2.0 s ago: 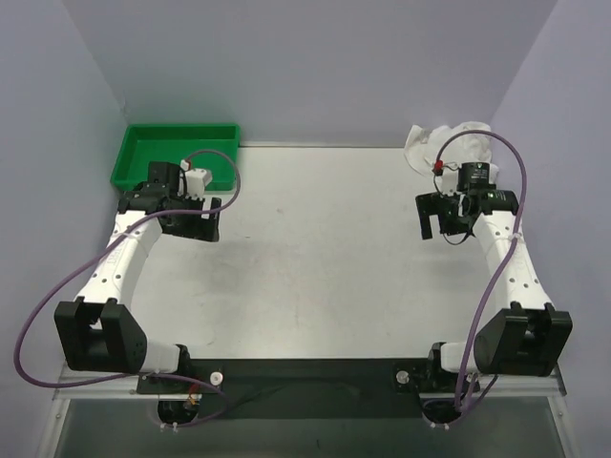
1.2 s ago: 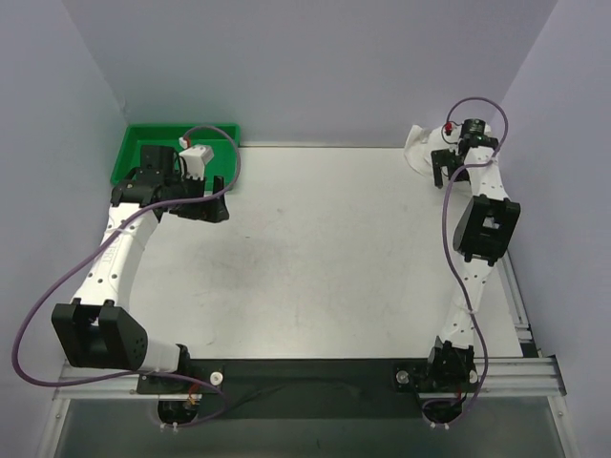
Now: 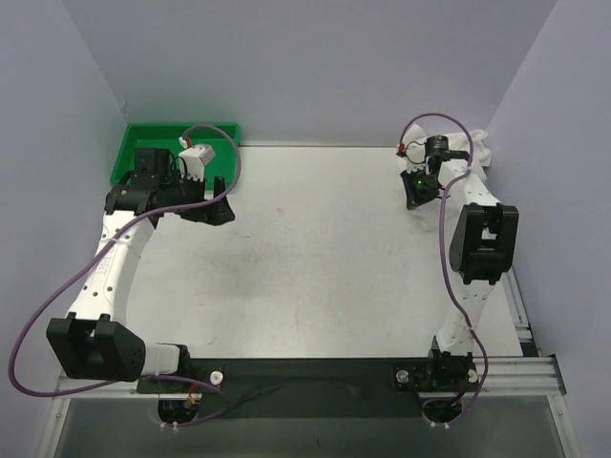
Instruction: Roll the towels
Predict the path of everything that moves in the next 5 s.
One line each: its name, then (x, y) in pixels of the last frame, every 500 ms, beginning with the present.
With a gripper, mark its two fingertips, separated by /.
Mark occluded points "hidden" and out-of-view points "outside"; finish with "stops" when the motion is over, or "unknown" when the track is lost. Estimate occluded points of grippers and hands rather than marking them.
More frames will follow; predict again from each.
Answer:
white towel: (446, 175) (387, 230) (365, 231) (357, 242) (349, 253) (340, 261) (339, 261) (343, 276) (327, 293) stops
robot's left gripper: (207, 210)/(235, 216) (197, 218)/(220, 217) (254, 228)/(273, 233) (256, 222)/(277, 227) (208, 195)/(228, 193) (224, 219)/(245, 219) (250, 249)/(272, 259) (268, 245)/(278, 249) (238, 237)/(238, 237) (233, 245)/(233, 245) (230, 242)/(231, 242)
robot's right gripper: (409, 209)/(410, 209) (319, 262)/(326, 258) (396, 201)/(416, 203) (397, 205)/(399, 206) (304, 239)/(305, 239) (316, 239)/(332, 227) (370, 233)/(386, 230) (387, 263)/(396, 261) (369, 298)/(378, 295) (394, 191)/(410, 190) (377, 206)/(394, 206)

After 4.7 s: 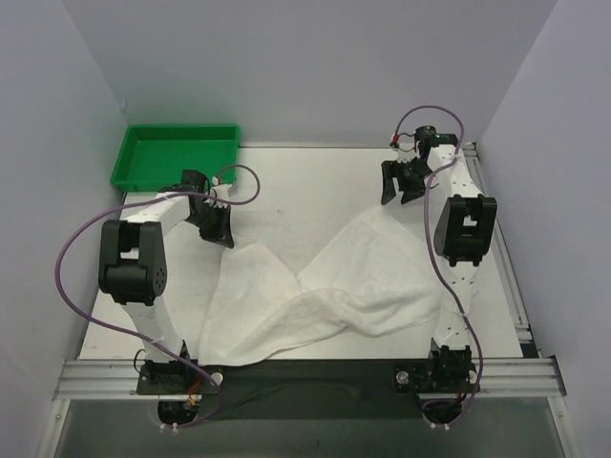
white towel: (327, 289) (327, 289) (322, 285) (325, 268) (322, 261) (316, 257) (313, 254) (313, 251) (312, 246) stops
robot's left gripper: (232, 245)/(232, 245) (228, 240)/(229, 240) (210, 234)/(211, 234) (195, 222)/(197, 222) (191, 228)/(193, 228) (189, 204)/(191, 204) (180, 216)/(193, 217) (201, 276)/(208, 279) (194, 252)/(203, 255) (177, 268)/(186, 271) (176, 284)/(183, 286)
robot's right gripper: (384, 203)/(401, 203) (372, 211)/(386, 211) (388, 207)/(388, 207) (449, 184)/(449, 184) (451, 206)/(451, 206) (447, 194)/(447, 194) (444, 213)/(460, 214) (438, 273)/(443, 272) (430, 270)/(436, 269) (446, 280)/(450, 280) (445, 289)/(448, 289)

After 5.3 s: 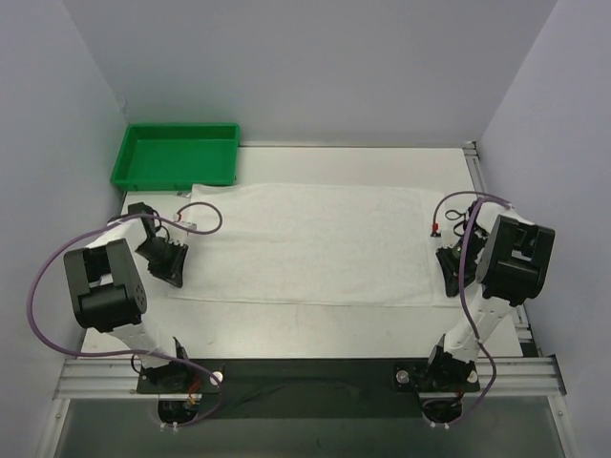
white towel: (311, 245) (312, 256) (307, 262) stops
robot's left gripper: (176, 285)/(181, 286) (171, 300)/(174, 301) (158, 279)/(171, 285) (167, 223)/(187, 223) (175, 221)/(194, 219) (175, 221)/(195, 219) (174, 216)/(194, 214) (177, 219)/(194, 216) (177, 218)/(194, 216) (177, 218)/(194, 216) (174, 206)/(188, 205)
robot's right gripper: (449, 297)/(452, 297) (454, 309)/(457, 308) (460, 262)/(468, 260) (445, 210)/(459, 210) (428, 202)/(442, 206) (420, 197)/(427, 201) (418, 195)/(430, 203) (420, 200)/(420, 200) (419, 200)/(419, 200) (410, 224)/(410, 224) (419, 210)/(419, 210)

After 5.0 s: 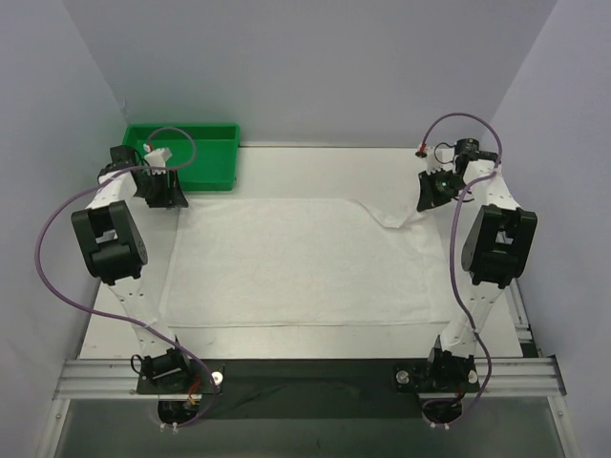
white towel: (306, 264) (307, 263) (308, 262) (309, 259) (309, 245) (307, 225) (305, 234) (305, 245) (306, 249) (310, 241) (311, 238)
robot's left gripper: (173, 206)/(188, 205) (176, 204)/(190, 203) (185, 201)/(191, 201) (184, 196)/(184, 196) (174, 174)/(174, 174) (172, 160)/(173, 160) (164, 180)/(164, 180) (167, 216)/(167, 216) (169, 231)/(169, 231) (179, 223)/(179, 223) (175, 210)/(175, 210)
robot's right gripper: (419, 210)/(419, 210) (426, 199)/(426, 199) (431, 197)/(431, 197) (441, 188)/(441, 188) (446, 179)/(446, 179) (446, 163)/(446, 163) (442, 183)/(442, 183) (446, 209)/(446, 209) (442, 224)/(442, 224) (439, 214)/(439, 214) (447, 204)/(447, 204)

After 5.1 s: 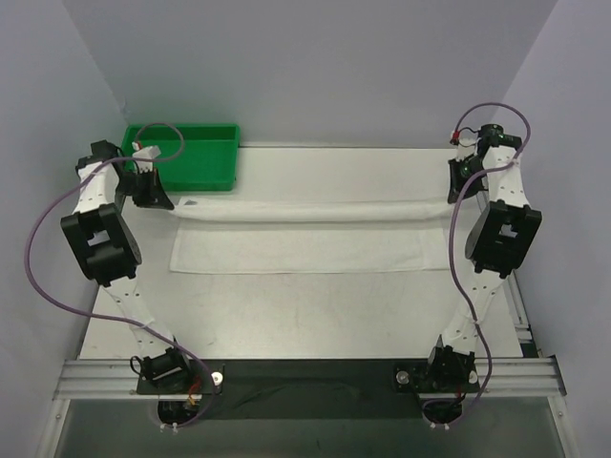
white towel: (311, 237) (311, 241) (311, 244) (312, 245) stops
robot's left gripper: (171, 207)/(171, 207) (175, 244)/(175, 243) (177, 241)/(177, 241) (171, 233)/(171, 233) (178, 254)/(178, 254) (170, 232)/(170, 232) (174, 264)/(175, 264) (178, 263)/(178, 263) (166, 232)/(167, 232) (175, 274)/(175, 274) (176, 271)/(176, 271)
robot's right gripper: (451, 203)/(451, 203) (446, 232)/(446, 232) (445, 231)/(445, 231) (453, 222)/(453, 222) (447, 242)/(447, 242) (452, 224)/(452, 224) (451, 235)/(451, 235) stops

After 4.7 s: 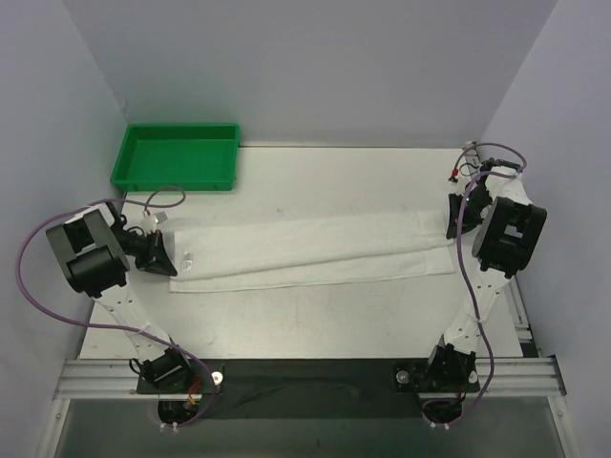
robot's left gripper: (175, 274)/(175, 274) (176, 271)/(176, 271) (169, 253)/(169, 253) (169, 258)/(169, 258) (167, 262)/(170, 262) (158, 264)/(166, 265) (178, 251)/(186, 254) (196, 250)/(204, 252) (184, 244)/(193, 251) (178, 257)/(186, 266) (174, 262)/(182, 273)
robot's right gripper: (449, 239)/(449, 239) (450, 236)/(450, 236) (454, 227)/(454, 227) (448, 247)/(448, 247) (449, 256)/(451, 256) (453, 258)/(462, 256) (433, 246)/(442, 243) (425, 235)/(435, 234) (439, 242)/(445, 237) (439, 259)/(445, 250) (445, 259)/(449, 251)

